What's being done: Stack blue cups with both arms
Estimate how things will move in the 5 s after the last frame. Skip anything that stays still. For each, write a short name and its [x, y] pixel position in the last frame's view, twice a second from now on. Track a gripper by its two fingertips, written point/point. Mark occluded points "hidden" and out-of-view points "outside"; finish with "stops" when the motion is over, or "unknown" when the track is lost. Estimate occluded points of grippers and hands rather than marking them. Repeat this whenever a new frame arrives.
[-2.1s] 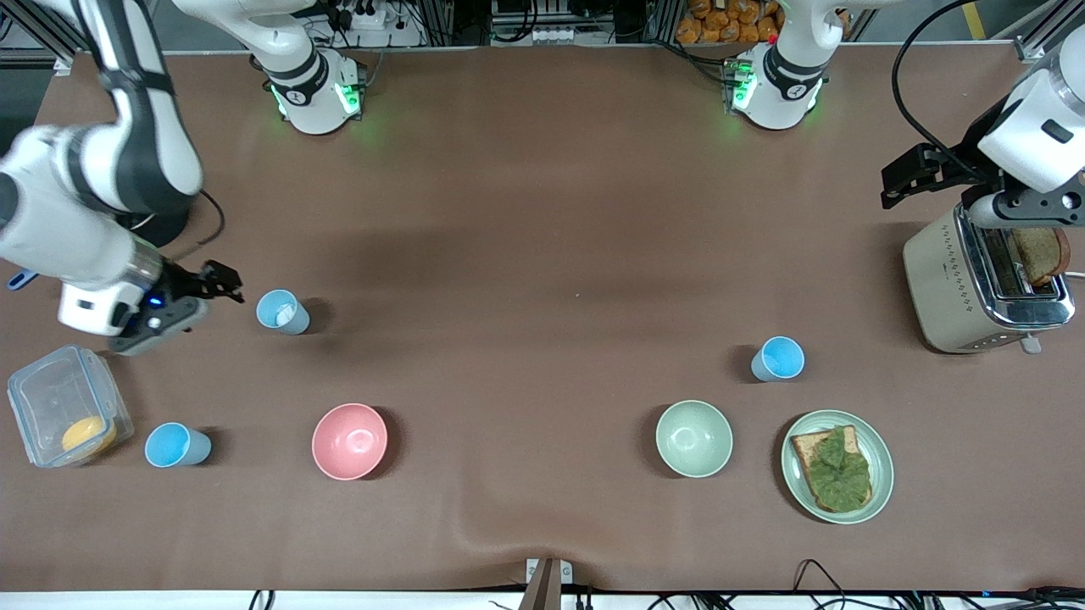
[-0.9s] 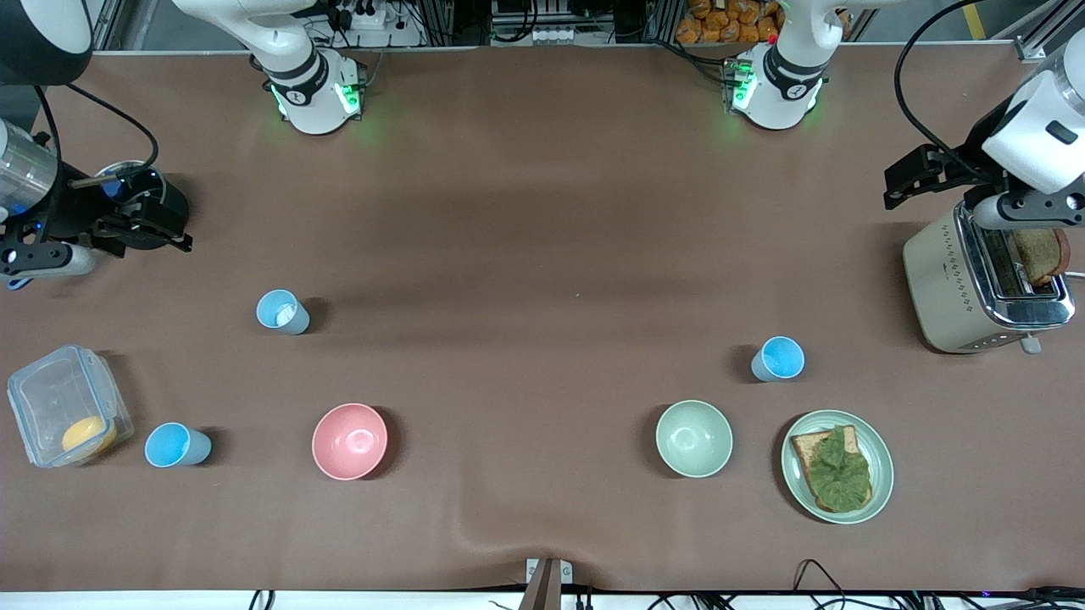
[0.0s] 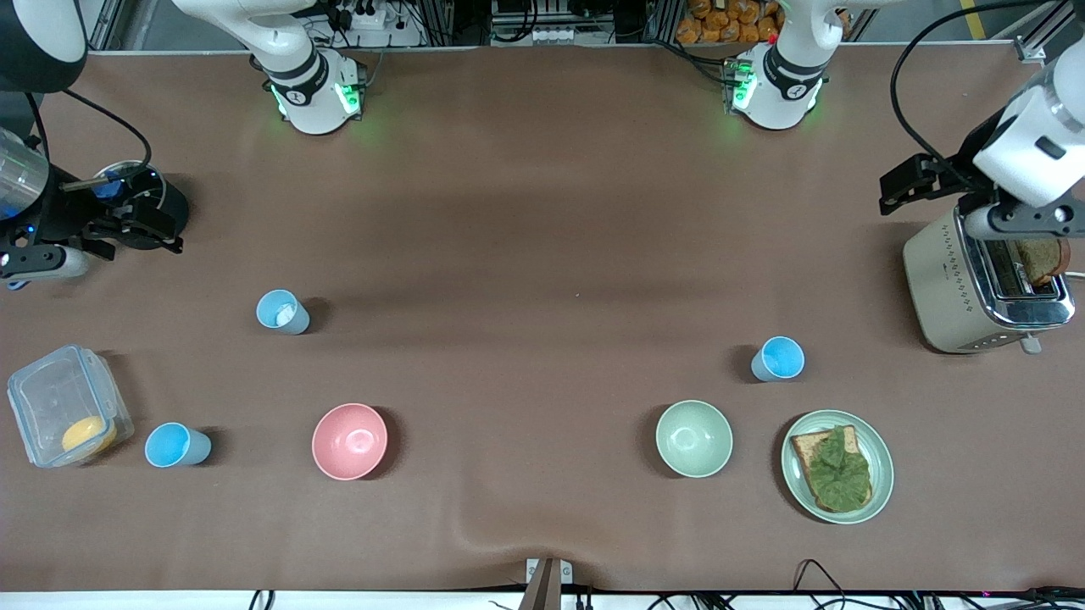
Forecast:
pale blue cup: [281, 312] [281, 312] [281, 312] [281, 312] [281, 312] [281, 312] [281, 312] [283, 312] [286, 310] [327, 309] [405, 299]
robot's left gripper: [883, 210]/[955, 210] [862, 252]/[928, 252] [817, 311]/[874, 312] [790, 331]/[840, 331] [789, 343]/[838, 343] [779, 353]/[825, 353] [782, 369]/[799, 368] [787, 369]/[789, 368] stops
robot's right gripper: [116, 255]/[178, 248] [112, 259]/[174, 256] [111, 261]/[173, 258] [112, 261]/[173, 258] [121, 265]/[181, 262] [197, 293]/[249, 290] [226, 305]/[271, 300] [231, 312]/[270, 309] [261, 311]/[273, 309] [287, 311]/[289, 311] [389, 299]/[390, 299]

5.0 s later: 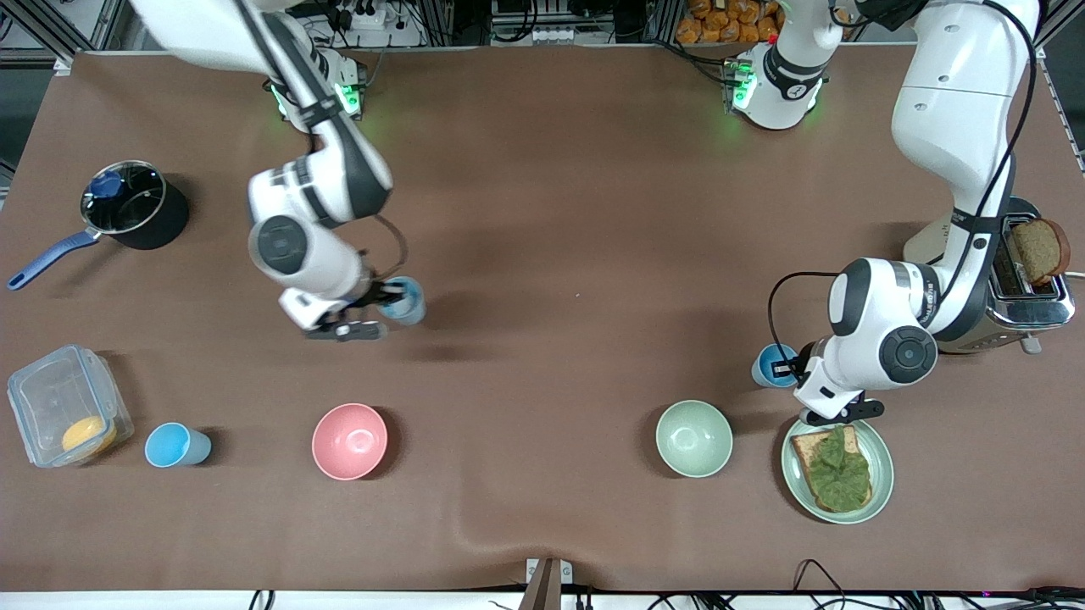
pale blue cup: [402, 300] [499, 280] [558, 273] [576, 274] stops
bright blue cup: [776, 364] [776, 364] [776, 364] [776, 364] [760, 363] [705, 337] [625, 293] [584, 270] stops
robot's left gripper: [785, 368]/[788, 367] [785, 368]/[788, 367] [785, 367]/[787, 367] [785, 368]/[788, 367] [769, 376]/[772, 375] [726, 340]/[728, 339] [641, 294]/[643, 294] [591, 264]/[593, 263] [594, 258]/[597, 258] [592, 259]/[595, 258] [581, 281]/[616, 271]
robot's right gripper: [385, 300]/[387, 300] [477, 282]/[478, 282] [555, 267]/[556, 267] [562, 272]/[564, 272] [550, 278]/[580, 281] [437, 263]/[491, 271] [276, 251]/[333, 263] [123, 276]/[179, 287] [91, 272]/[150, 281] [101, 260]/[160, 264] [108, 251]/[166, 254]

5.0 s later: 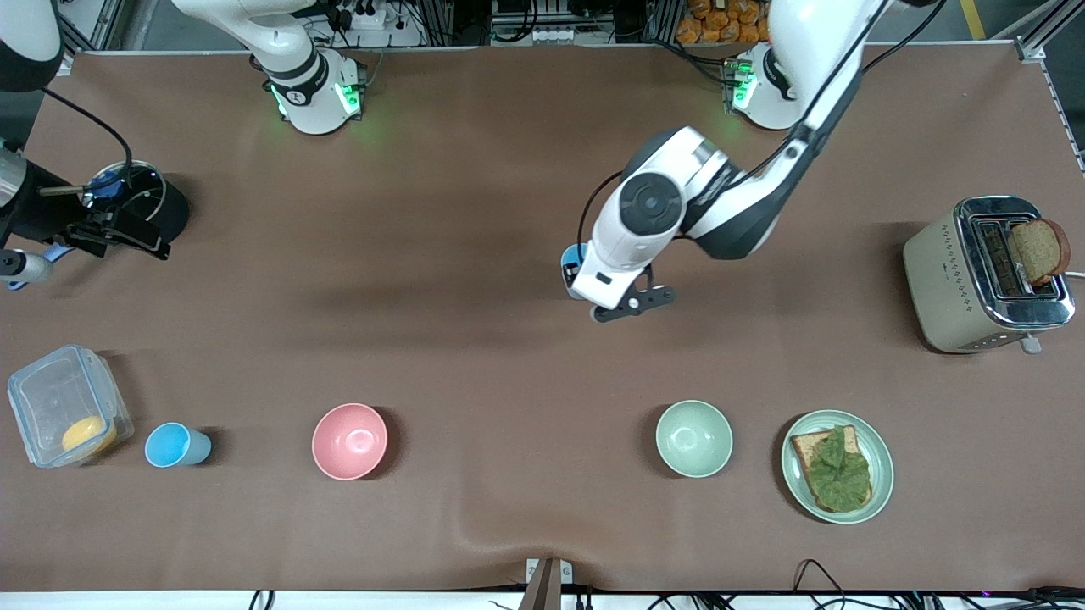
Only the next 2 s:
robot's left gripper: [580, 280]/[614, 271] [659, 280]/[715, 259] [786, 253]/[851, 235] [861, 202]/[930, 190] [937, 183]/[1010, 176]
robot's right gripper: [108, 251]/[166, 254] [106, 251]/[166, 252] [97, 257]/[162, 258] [79, 252]/[146, 254] [79, 244]/[146, 245]

